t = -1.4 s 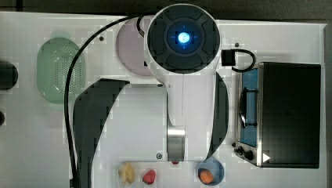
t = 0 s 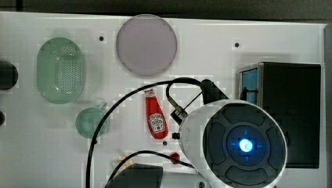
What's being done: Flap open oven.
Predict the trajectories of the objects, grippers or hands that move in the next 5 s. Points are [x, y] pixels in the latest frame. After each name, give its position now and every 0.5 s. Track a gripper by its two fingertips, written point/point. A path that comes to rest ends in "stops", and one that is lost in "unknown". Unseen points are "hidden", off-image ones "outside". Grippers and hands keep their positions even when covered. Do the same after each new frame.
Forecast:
blue oven door with black handle: [248, 107] [248, 107] [248, 107] [248, 107] [248, 107] [248, 107] [248, 107] [247, 107] [233, 106] [223, 106] [220, 105]
gripper: [197, 137]/[188, 128] [215, 122]/[205, 115] [242, 123]/[232, 119] [257, 118]/[248, 115] [261, 117]/[251, 114] [258, 116]/[249, 114] [256, 114]/[248, 112] [247, 110]/[239, 110] [227, 105]/[219, 105] [205, 107]/[199, 107] [199, 111]/[194, 112]

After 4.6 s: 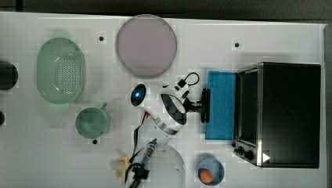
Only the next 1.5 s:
gripper: [202, 109]/[196, 110] [200, 110]/[194, 111] [197, 105]/[190, 104] [185, 88]/[178, 84]

